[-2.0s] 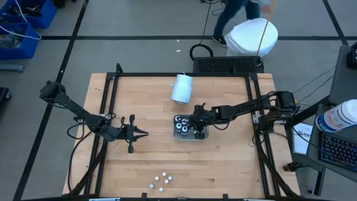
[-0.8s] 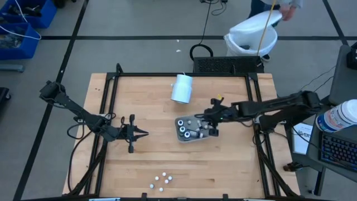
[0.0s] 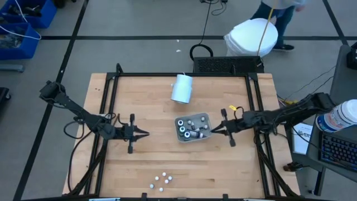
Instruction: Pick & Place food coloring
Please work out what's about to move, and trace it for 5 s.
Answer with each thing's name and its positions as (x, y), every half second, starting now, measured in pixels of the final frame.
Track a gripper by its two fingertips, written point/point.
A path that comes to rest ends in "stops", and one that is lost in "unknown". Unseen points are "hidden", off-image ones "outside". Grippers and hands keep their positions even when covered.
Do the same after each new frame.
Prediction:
robot's left gripper: (150, 134)/(150, 135) (155, 145)/(155, 147) (150, 183)/(150, 185) (152, 182)/(151, 192) (151, 181)/(151, 192) (153, 183)/(152, 193) (153, 182)/(153, 192) (153, 182)/(153, 192) (153, 181)/(153, 191) (151, 185)/(150, 188) (154, 179)/(154, 181)
robot's right gripper: (210, 132)/(210, 132) (217, 125)/(217, 125) stops

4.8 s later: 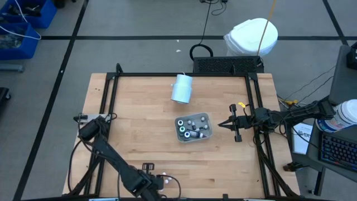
robot's left gripper: (151, 183)/(151, 186) (165, 160)/(165, 163) (181, 133)/(181, 136) (191, 117)/(191, 120) (201, 117)/(201, 119) (201, 122)/(200, 124) (198, 122)/(198, 124) (197, 123)/(197, 126) (199, 121)/(198, 127) (183, 120)/(182, 127) (140, 137)/(140, 137)

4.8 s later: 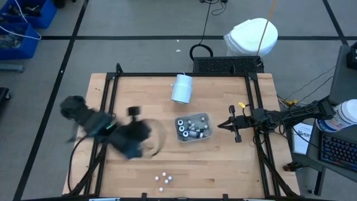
white-capped food coloring bottle: (170, 178) (170, 178) (170, 178) (170, 178) (170, 178) (170, 178) (170, 179) (170, 179) (174, 173) (190, 146) (200, 120)
robot's left gripper: (153, 130)/(153, 131) (146, 147)/(146, 147) (150, 139)/(150, 139) stops
robot's right gripper: (217, 126)/(217, 126) (216, 124)/(216, 124) (201, 136)/(201, 136) (178, 172)/(176, 168) (170, 179)/(167, 173) (171, 183)/(168, 177) (170, 182)/(168, 177) (170, 180)/(169, 178) (173, 175)/(172, 173) (185, 138)/(185, 136) (197, 121)/(197, 119)

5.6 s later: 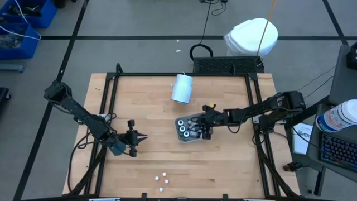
robot's left gripper: (148, 136)/(148, 138) (148, 136)/(148, 138) (151, 140)/(151, 141) (160, 157)/(160, 157) (159, 176)/(158, 183) (157, 173)/(156, 185) (160, 174)/(159, 184) (159, 174)/(159, 184) (160, 176)/(159, 185) (160, 176)/(158, 185) (158, 179)/(158, 182)
robot's right gripper: (194, 124)/(194, 123) (194, 124)/(195, 119) (207, 125)/(207, 124) (217, 125)/(217, 125) stops

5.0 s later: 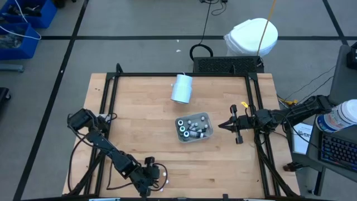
robot's left gripper: (158, 179)/(158, 182) (170, 167)/(169, 171) (205, 126)/(205, 129) (205, 123)/(205, 125) (204, 125)/(204, 128) (206, 127)/(205, 130) (206, 128)/(205, 133) (185, 128)/(184, 132) (152, 137)/(152, 137) (149, 129)/(149, 129) (149, 133)/(149, 135)
robot's right gripper: (218, 126)/(218, 126) (218, 126)/(218, 126) (218, 126)/(218, 126) (218, 126)/(218, 126) (218, 126)/(218, 126) (218, 126)/(218, 126) (218, 126)/(218, 126) (217, 126)/(217, 126) (216, 126)/(216, 126) (196, 139)/(196, 139) (168, 171)/(167, 169)

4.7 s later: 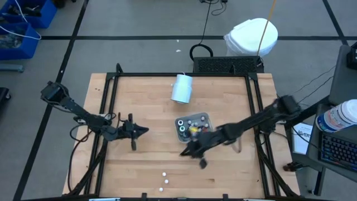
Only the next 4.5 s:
white-capped food coloring bottle: (167, 181) (167, 181) (167, 181) (167, 181) (167, 181) (167, 181) (169, 179) (173, 177) (179, 168) (196, 135)
robot's right gripper: (181, 154)/(181, 154) (168, 180)/(164, 175) (167, 187)/(163, 182) (167, 184)/(164, 180) (167, 186)/(164, 181) (167, 186)/(164, 181) (166, 185)/(164, 182) (166, 184)/(165, 182) (173, 166)/(172, 164) (195, 130)/(195, 128)

